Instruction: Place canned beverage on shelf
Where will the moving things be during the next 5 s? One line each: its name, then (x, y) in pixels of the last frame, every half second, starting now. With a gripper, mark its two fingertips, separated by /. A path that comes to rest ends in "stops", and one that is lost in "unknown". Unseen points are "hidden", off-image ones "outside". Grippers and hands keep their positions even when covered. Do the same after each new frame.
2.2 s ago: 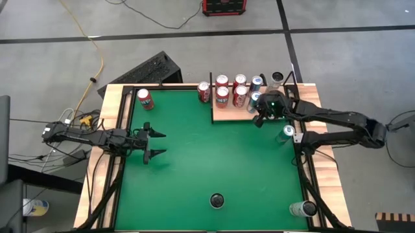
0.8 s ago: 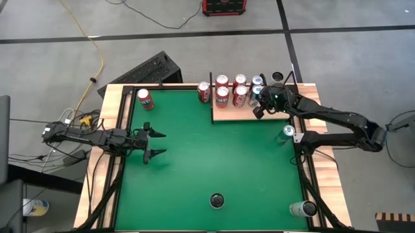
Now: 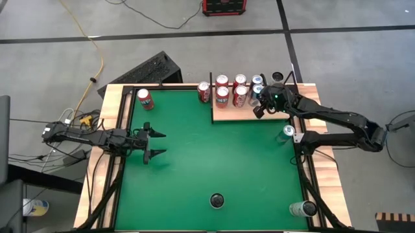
robot's right gripper: (257, 97)/(257, 97) (254, 104)/(254, 104) (242, 146)/(242, 146) (237, 189)/(237, 188) (223, 205)/(222, 204) (216, 211)/(215, 210) (214, 210)/(214, 206) (216, 209)/(214, 194) (222, 209)/(220, 191) (219, 207)/(218, 189) (218, 208)/(216, 190)

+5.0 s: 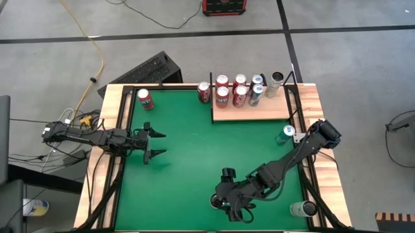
silver can with black top: (217, 201) (217, 201) (216, 201) (216, 202) (216, 201) (233, 177) (258, 132) (267, 106) (272, 100) stops
robot's right gripper: (218, 208)/(216, 190) (218, 208)/(217, 189) (218, 209)/(217, 191) (215, 211)/(214, 194) (214, 208)/(214, 194) (229, 185)/(230, 171) (255, 134)/(259, 122) (263, 109)/(268, 98) (268, 100)/(275, 91) stops

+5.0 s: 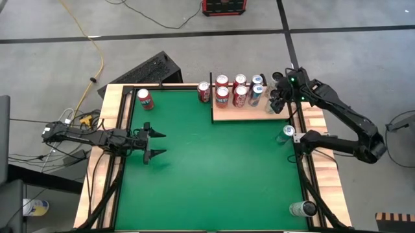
robot's right gripper: (270, 99)/(277, 92) (268, 100)/(277, 91) (271, 93)/(281, 87) (271, 90)/(285, 87) (271, 94)/(285, 93) (270, 93)/(283, 93) (266, 93)/(280, 91) (268, 94)/(282, 92) (267, 95)/(281, 94) (270, 93)/(284, 92) (271, 95)/(285, 95)

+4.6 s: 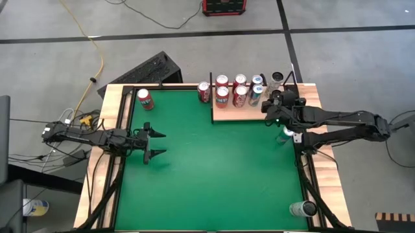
robot's right gripper: (270, 93)/(284, 92) (271, 95)/(285, 95) (270, 95)/(285, 94) (270, 98)/(285, 97) (271, 99)/(282, 99) (276, 99)/(278, 99) (271, 106)/(272, 106) (268, 109)/(268, 109) (271, 105)/(272, 105) (276, 104)/(276, 104) (271, 107)/(271, 107)

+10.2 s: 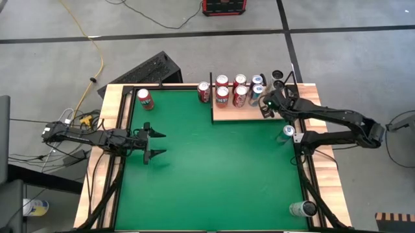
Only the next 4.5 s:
robot's left gripper: (167, 137)/(167, 150) (167, 137)/(167, 150) (167, 137)/(167, 150) (167, 137)/(167, 150) (166, 135)/(167, 148) (160, 116)/(166, 125) (138, 86)/(151, 91) (138, 90)/(150, 95) (138, 88)/(149, 93) (141, 95)/(151, 100)
robot's right gripper: (276, 100)/(276, 100) (274, 103)/(274, 103) (259, 113)/(259, 113) (252, 141)/(253, 141) (245, 159)/(245, 159) (239, 161)/(239, 160) (239, 153)/(239, 152) (244, 154)/(244, 153) (244, 153)/(244, 153) (247, 155)/(247, 154)

